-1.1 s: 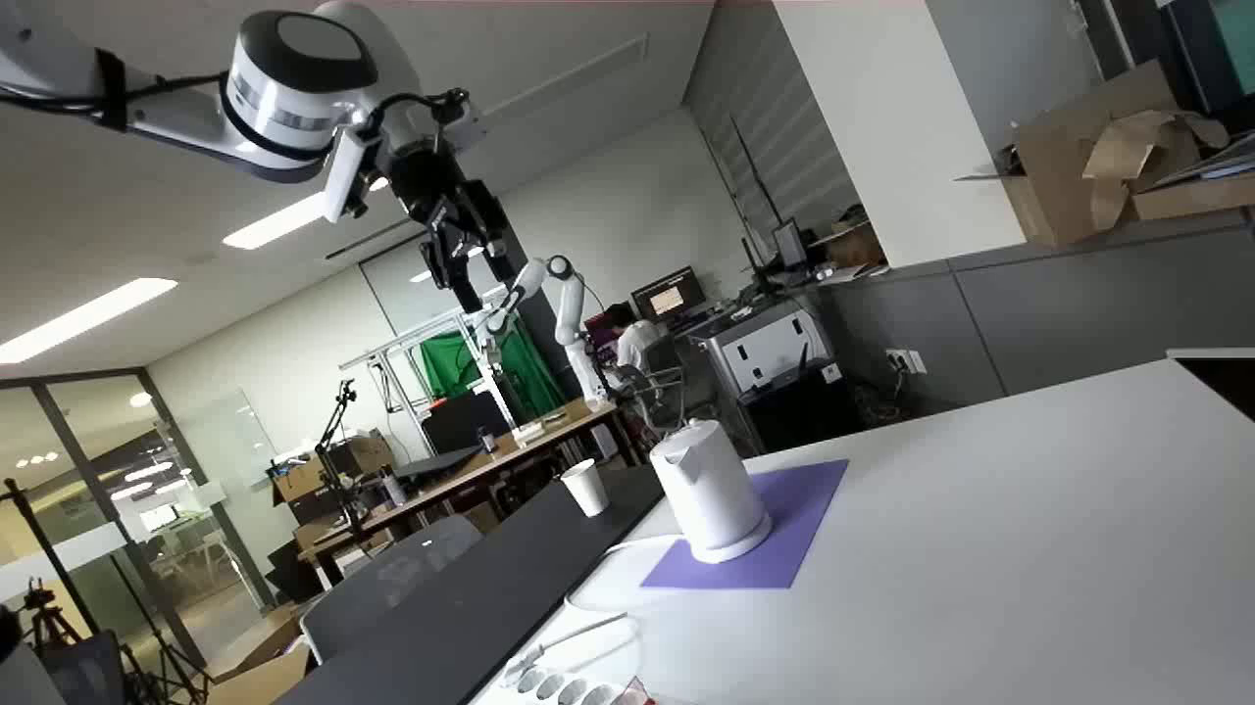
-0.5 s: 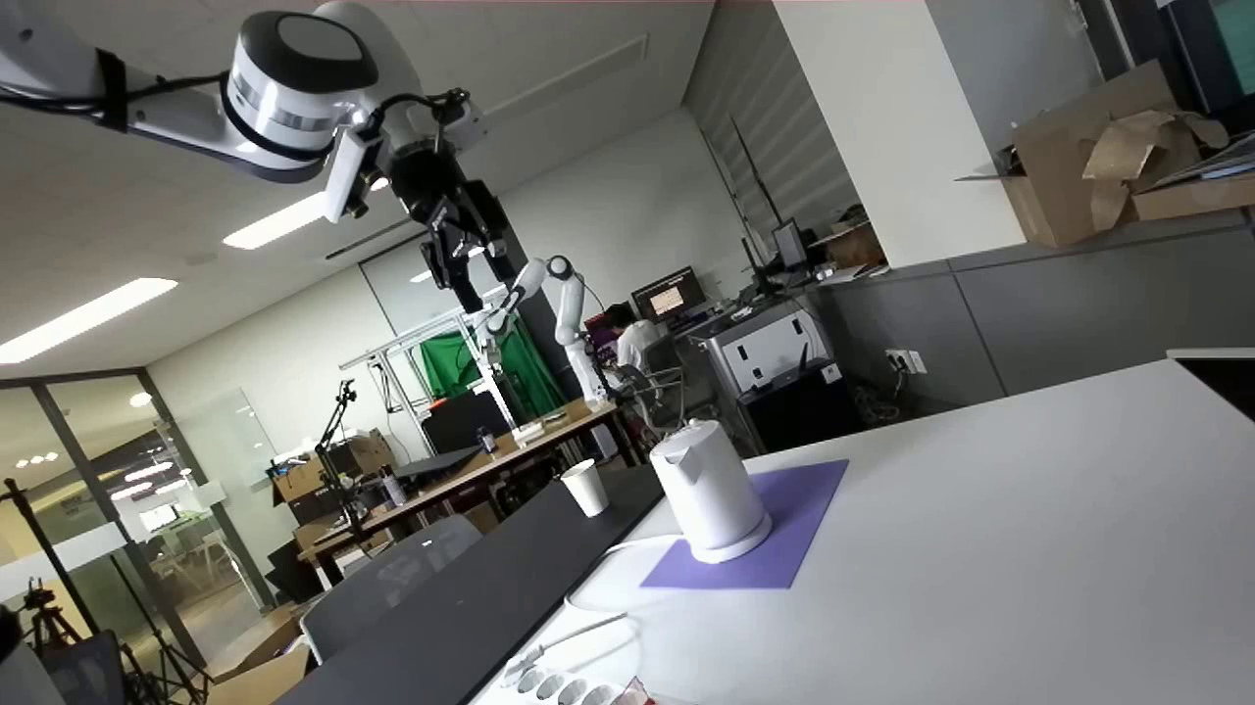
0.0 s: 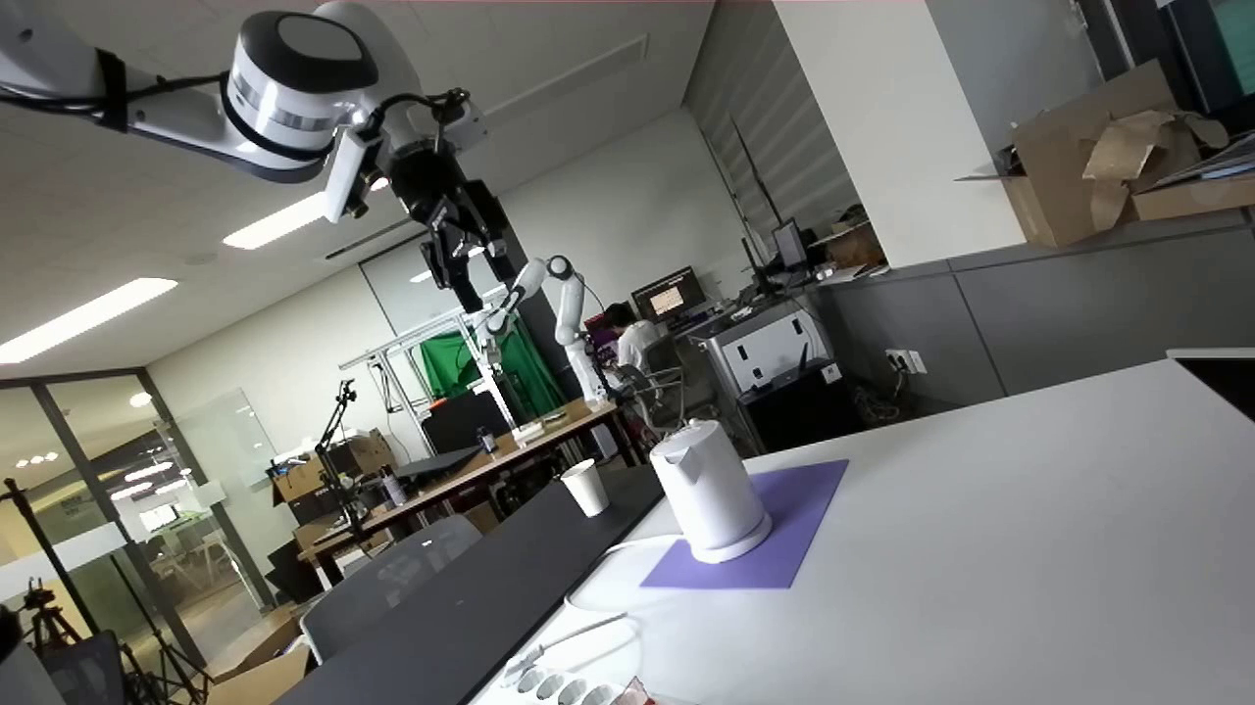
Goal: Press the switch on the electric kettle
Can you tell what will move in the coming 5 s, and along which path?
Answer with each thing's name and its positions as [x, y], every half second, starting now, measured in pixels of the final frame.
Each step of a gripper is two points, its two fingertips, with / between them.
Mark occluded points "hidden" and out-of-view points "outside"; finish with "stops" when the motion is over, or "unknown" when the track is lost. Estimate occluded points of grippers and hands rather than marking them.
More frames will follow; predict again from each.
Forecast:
gripper: [509, 278]/[478, 309] [509, 278]/[478, 309] [510, 279]/[479, 310] [565, 298]/[521, 328] [644, 326]/[611, 345] [662, 352]/[655, 356] [661, 355]/[660, 355] [664, 357]/[664, 357] [676, 401]/[676, 401] [690, 414]/[690, 414] [694, 416]/[693, 416]

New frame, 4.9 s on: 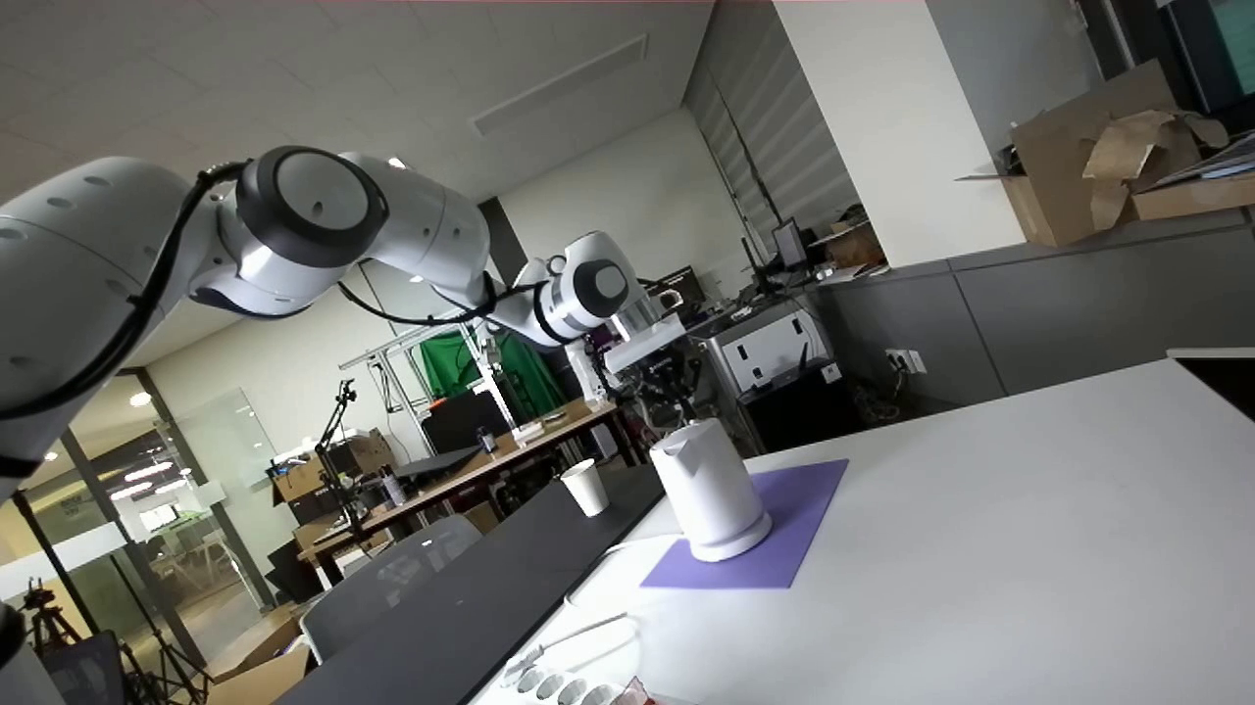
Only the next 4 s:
gripper: [694, 416]/[693, 416] [691, 413]/[690, 413] [692, 415]/[691, 415] [695, 415]/[695, 416] [696, 418]/[696, 418] [692, 422]/[692, 423] [673, 386]/[673, 386] [625, 360]/[600, 370] [642, 311]/[596, 337]

